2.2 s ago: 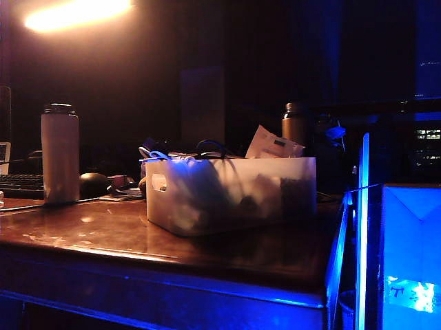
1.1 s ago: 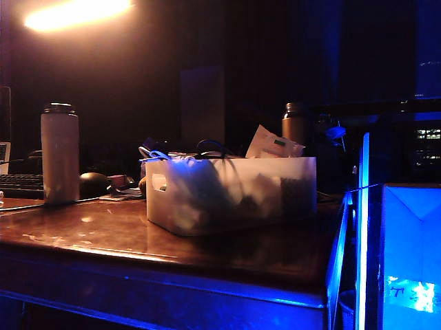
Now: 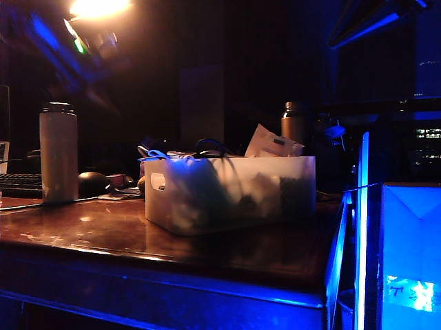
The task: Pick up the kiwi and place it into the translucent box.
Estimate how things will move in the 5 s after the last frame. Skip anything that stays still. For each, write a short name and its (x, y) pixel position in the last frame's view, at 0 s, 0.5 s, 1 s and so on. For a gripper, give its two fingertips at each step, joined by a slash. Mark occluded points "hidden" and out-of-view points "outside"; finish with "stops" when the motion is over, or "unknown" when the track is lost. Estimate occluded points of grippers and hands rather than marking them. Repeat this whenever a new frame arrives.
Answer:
brown kiwi: (154, 186) (154, 186) (154, 186) (154, 186) hidden hidden hidden hidden hidden hidden (180, 117)
robot's left gripper: (118, 109)/(120, 109) (142, 154)/(176, 143) (149, 163)/(182, 155) (148, 183)/(182, 177) (147, 187)/(181, 182) (160, 177)/(192, 182) (158, 174)/(189, 181) (159, 180)/(190, 187) (162, 181)/(186, 186) (166, 167)/(189, 172) (172, 115)/(195, 113)
robot's right gripper: (330, 42)/(330, 42) (324, 62)/(324, 62) (322, 61)/(322, 61) (319, 58)/(319, 58) (316, 53)/(316, 53) (315, 52)/(315, 52) (309, 46)/(309, 46) (309, 46)/(309, 46) (307, 42)/(307, 42) (305, 38)/(305, 38) (301, 36)/(301, 36)

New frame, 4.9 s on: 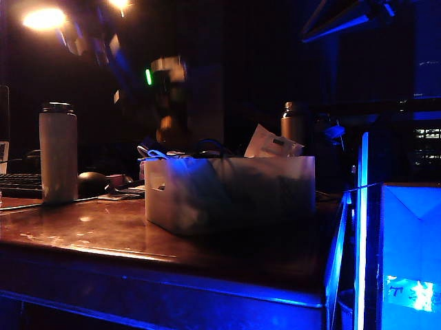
brown kiwi: (174, 130) (199, 99) (213, 111) (213, 144) (202, 151) stops
robot's left gripper: (166, 128)/(190, 130) (186, 102)/(206, 87) (223, 107)/(245, 89) (207, 121)/(238, 106) (218, 114)/(220, 112) outside outside outside outside outside outside
robot's right gripper: (302, 35)/(302, 35) (314, 51)/(314, 51) (332, 70)/(332, 70) (332, 70)/(332, 70) (337, 61)/(337, 61) outside outside outside outside outside outside

